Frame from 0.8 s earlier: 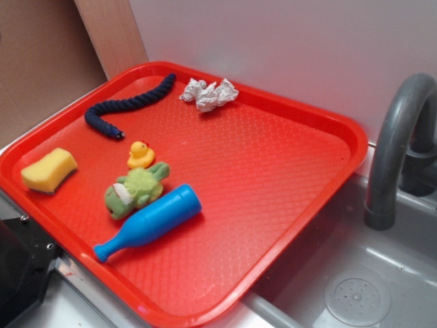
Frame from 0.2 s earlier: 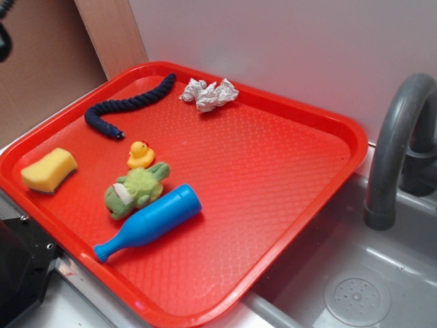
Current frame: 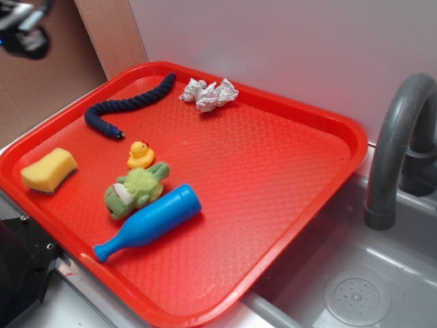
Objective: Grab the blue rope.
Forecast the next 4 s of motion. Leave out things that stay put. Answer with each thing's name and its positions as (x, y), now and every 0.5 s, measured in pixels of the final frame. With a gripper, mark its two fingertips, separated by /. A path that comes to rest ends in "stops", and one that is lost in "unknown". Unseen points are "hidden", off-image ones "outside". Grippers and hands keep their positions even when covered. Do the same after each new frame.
dark blue rope: (125, 105) (125, 105) (125, 105) (125, 105) (127, 103) (128, 105) (128, 109) (125, 85) (124, 57)
black robot gripper: (0, 66)/(19, 56) (39, 81)/(74, 71) (66, 97)/(109, 88) (73, 116)/(113, 106) (88, 126)/(121, 117) (96, 134)/(114, 129) (94, 140)/(107, 141) (84, 100)/(98, 103) (70, 47)/(85, 53)

